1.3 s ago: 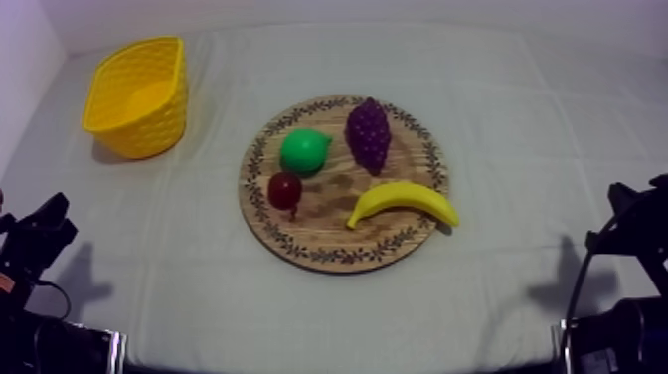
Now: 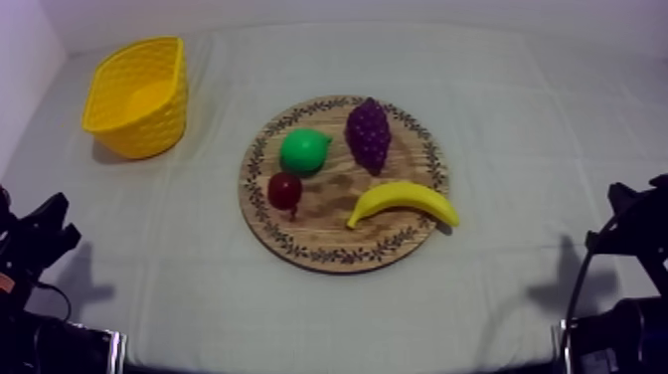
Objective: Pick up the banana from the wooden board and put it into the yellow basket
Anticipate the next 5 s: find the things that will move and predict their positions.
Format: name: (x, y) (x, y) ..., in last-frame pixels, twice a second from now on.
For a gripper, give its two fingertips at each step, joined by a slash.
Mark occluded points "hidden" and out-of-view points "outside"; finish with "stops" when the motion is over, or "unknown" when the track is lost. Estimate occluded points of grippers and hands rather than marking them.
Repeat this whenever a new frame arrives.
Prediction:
robot's left gripper: (65, 200)/(65, 200) (66, 201)/(66, 201) (50, 120)/(50, 120) outside (314, 26)/(314, 26) (333, 148)/(334, 148) (312, 127)/(345, 192) (337, 139)/(370, 203) (359, 156)/(387, 210) (374, 173)/(400, 222) (376, 178)/(400, 217)

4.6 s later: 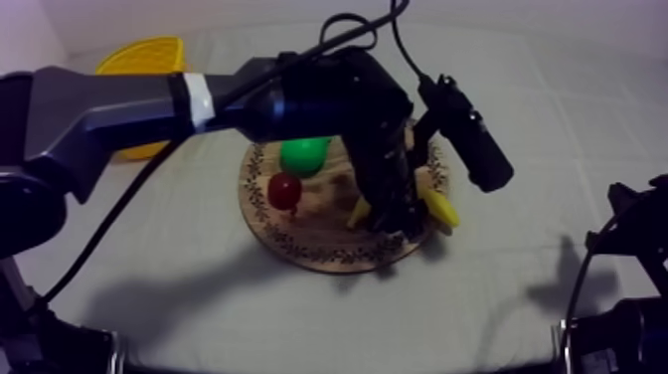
yellow banana: (403, 202) (407, 203) (412, 205) (376, 113) (232, 22) (127, 43) (133, 72) (139, 96) (140, 104) stops
robot's left gripper: (376, 175)/(402, 222) (376, 180)/(399, 217) (384, 191)/(400, 214) (354, 116)/(372, 138) (200, 5)/(221, 18) (112, 45)/(131, 50) (116, 68)/(134, 72) (124, 90)/(143, 94) (127, 72)/(145, 78) (125, 65)/(126, 65) (73, 149)/(74, 149)

